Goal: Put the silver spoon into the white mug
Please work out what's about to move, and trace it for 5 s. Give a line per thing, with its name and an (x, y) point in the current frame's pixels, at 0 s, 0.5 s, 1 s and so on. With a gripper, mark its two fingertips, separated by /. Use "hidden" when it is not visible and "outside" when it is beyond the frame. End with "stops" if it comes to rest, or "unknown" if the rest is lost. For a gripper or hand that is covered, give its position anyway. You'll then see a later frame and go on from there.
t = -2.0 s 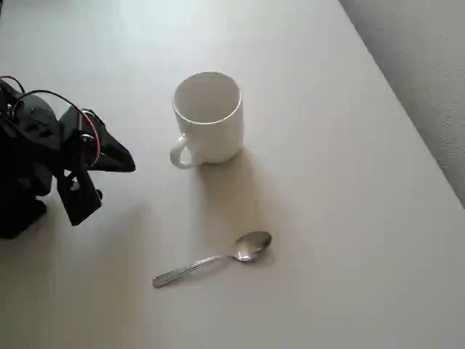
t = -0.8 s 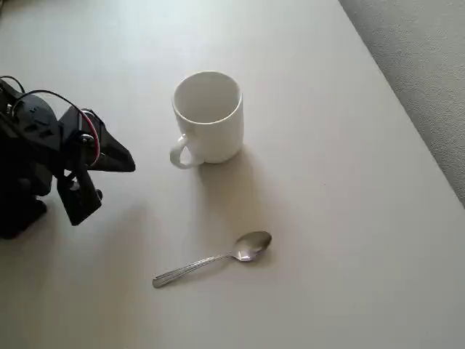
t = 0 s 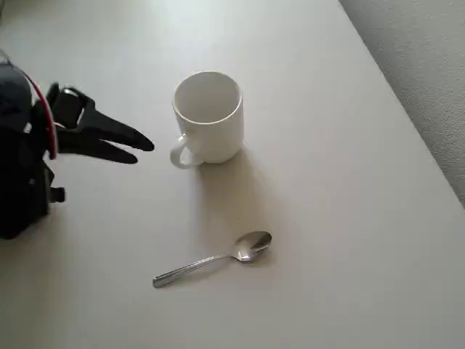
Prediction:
silver spoon: (214, 259) (214, 259) (214, 259) (217, 257) (219, 256) (230, 247) (259, 236) stops
gripper: (140, 163)/(154, 153) (178, 211)/(201, 231) (200, 254)/(221, 280) (213, 266)/(224, 281) (215, 266)/(215, 266) (225, 247)/(225, 247) (211, 216)/(211, 216) (230, 212)/(256, 229) (240, 222)/(262, 243) (256, 227)/(279, 246) (263, 239)/(281, 254)

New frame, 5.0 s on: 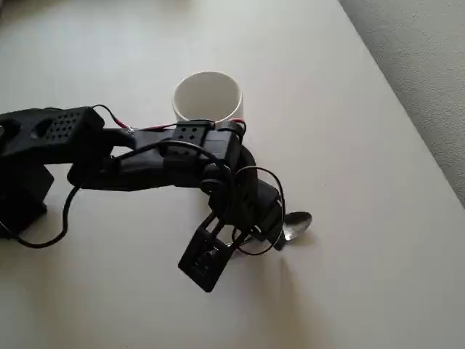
silver spoon: (256, 236) (243, 241) (224, 200) (205, 159) (186, 119) (192, 122) (198, 133) (207, 132) stops
gripper: (263, 239)/(281, 254) (246, 243)/(248, 244) (239, 236)/(241, 238) (231, 193)/(233, 194) (190, 116)/(193, 116) (199, 121)/(200, 121) (204, 130)/(205, 129) (200, 117)/(251, 111) (181, 90)/(240, 74) (87, 49)/(90, 43) (123, 170)/(123, 170)

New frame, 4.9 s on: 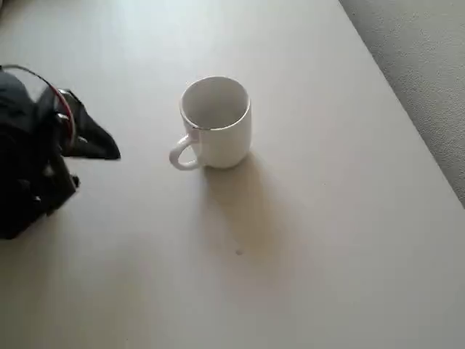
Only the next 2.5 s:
gripper: (121, 157)/(121, 157) (121, 180)/(121, 180) stops

